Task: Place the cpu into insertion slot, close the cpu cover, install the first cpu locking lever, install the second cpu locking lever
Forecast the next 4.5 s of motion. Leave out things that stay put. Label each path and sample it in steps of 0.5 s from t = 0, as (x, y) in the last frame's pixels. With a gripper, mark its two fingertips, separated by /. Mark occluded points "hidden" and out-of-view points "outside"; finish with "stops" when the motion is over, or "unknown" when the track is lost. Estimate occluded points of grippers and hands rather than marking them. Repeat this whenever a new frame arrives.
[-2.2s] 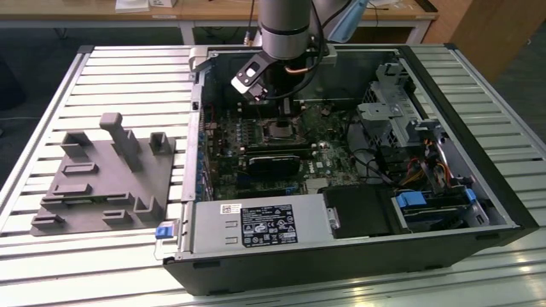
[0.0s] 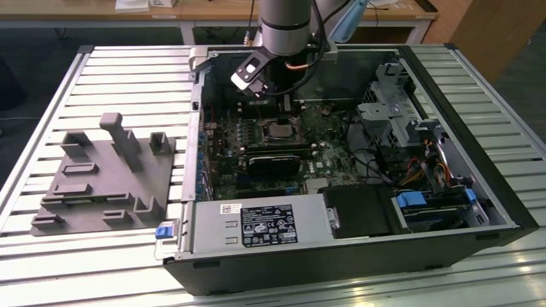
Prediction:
gripper: (283, 128)/(282, 127) (283, 127)/(283, 127) (283, 127)/(283, 127) (283, 126)/(283, 126) (283, 124)/(283, 124) (283, 120)/(283, 120) (284, 115)/(284, 114) (285, 115)/(285, 114) (286, 118)/(286, 118) (291, 118)/(291, 118)

